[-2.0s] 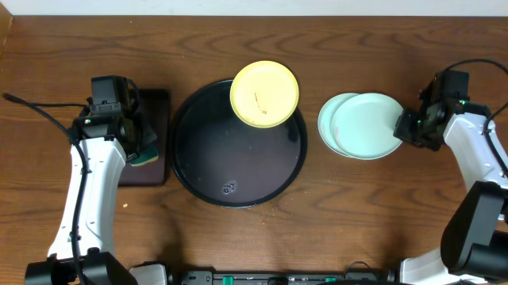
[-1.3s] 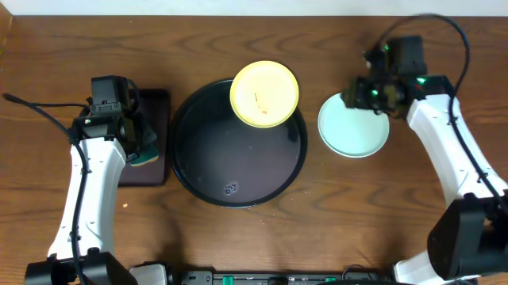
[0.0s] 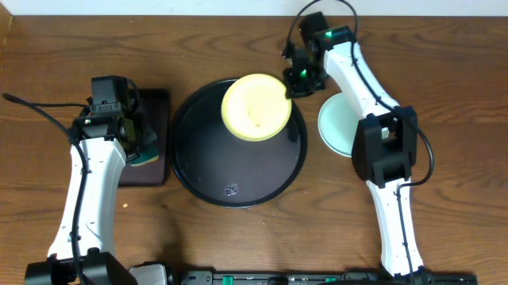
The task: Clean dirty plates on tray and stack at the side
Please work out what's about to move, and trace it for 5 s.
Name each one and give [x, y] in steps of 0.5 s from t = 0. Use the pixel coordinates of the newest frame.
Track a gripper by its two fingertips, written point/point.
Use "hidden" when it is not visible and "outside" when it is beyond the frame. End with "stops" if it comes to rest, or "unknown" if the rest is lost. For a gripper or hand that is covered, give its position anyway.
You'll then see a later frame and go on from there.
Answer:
yellow plate: [256, 108] [242, 127] [237, 141] stops
green and yellow sponge: [142, 148] [142, 148] [166, 141] [208, 137] [233, 144] [237, 142] [233, 143] [237, 149] [225, 149] [233, 140] [226, 130]
robot's left gripper: [134, 139]/[136, 138] [134, 139]/[136, 138] [157, 131]/[159, 130] [211, 129]/[213, 129] [235, 139]/[237, 139] [228, 134]/[229, 134] [234, 141]/[235, 141] [235, 133]/[236, 134] [223, 142]/[225, 143] [237, 138]/[239, 139] [219, 121]/[220, 121]
robot's right gripper: [287, 97]/[287, 97] [275, 118]/[275, 118] [268, 132]/[268, 132] stops

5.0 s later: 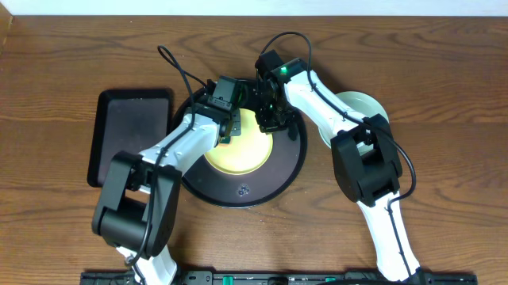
green and yellow sponge: [226, 130] [241, 131] [234, 136] [234, 137] [234, 139] [235, 141] [235, 144] [229, 141] [223, 139] [227, 144] [226, 133]
robot's left gripper: [219, 121]/[220, 121] [242, 123]/[244, 123] [231, 128]/[233, 128] [230, 145]/[232, 145] [236, 133]/[238, 133] [232, 135]/[234, 136] [230, 136]/[232, 136] [226, 135]/[228, 135] [220, 131]/[222, 131] [228, 139]/[229, 139] [222, 126]/[224, 126]

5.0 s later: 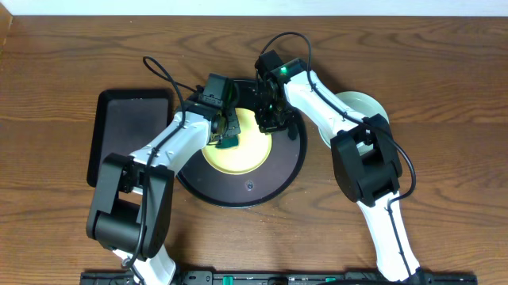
yellow plate: [236, 141] [236, 141] [236, 141] [236, 141] [241, 132] [251, 110] [258, 88] [265, 72] [267, 69] [265, 74] [259, 89]
green and yellow sponge: [226, 133] [223, 148] [209, 143] [195, 139] [184, 137] stops
robot's left gripper: [222, 126]/[224, 126] [224, 145]/[226, 145] [218, 123]/[220, 123] [193, 122]/[195, 122] [175, 130]/[177, 129] stops
robot's right gripper: [267, 133]/[267, 133] [267, 133]/[267, 133] [267, 133]/[267, 133] [267, 133]/[267, 133] [267, 128]/[267, 128] [280, 95]/[280, 95] [275, 84]/[275, 84] [281, 68]/[281, 68] [284, 66]/[284, 66] [281, 68]/[281, 68] [284, 89]/[284, 89]

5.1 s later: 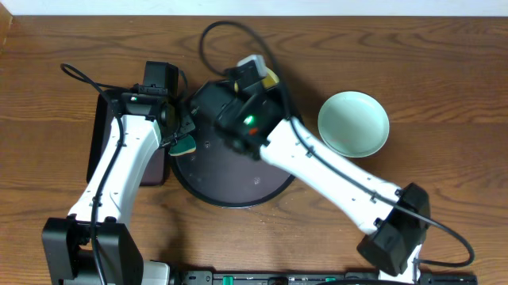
yellow plate: [259, 91] [264, 101] [333, 90] [357, 115] [354, 123] stops
green and yellow sponge: [181, 139] [181, 139] [181, 139] [181, 139] [167, 139] [127, 131] [132, 146] stops
robot's left gripper: [174, 130]/[176, 129] [174, 130]/[176, 129] [174, 130]/[176, 129] [174, 129]/[176, 128] [162, 130]/[164, 130] [122, 121]/[124, 121] [119, 140]/[137, 137] [116, 142]/[144, 137] [104, 123]/[136, 119] stops
robot's right gripper: [287, 91]/[287, 91] [296, 88]/[296, 88] [373, 84]/[373, 84] [393, 118]/[393, 118] [364, 124]/[382, 127] [325, 99]/[362, 94] [317, 100]/[353, 93] [317, 101]/[353, 94] [334, 74]/[377, 63] [345, 90]/[391, 77] [348, 62]/[397, 45]

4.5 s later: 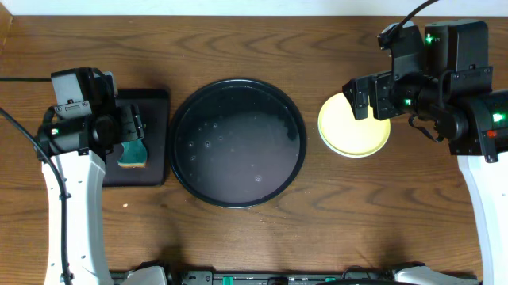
robot's left gripper: [104, 123]/[136, 119] [104, 124]/[136, 119] [104, 123]/[136, 119] [104, 123]/[136, 119] [104, 123]/[137, 119] [104, 123]/[137, 119] [100, 110]/[133, 105] [132, 135]/[166, 136] [142, 161]/[174, 162] stops
robot's right gripper: [345, 89]/[391, 77] [348, 59]/[397, 43] [356, 113]/[402, 100] [361, 166]/[403, 160] stops

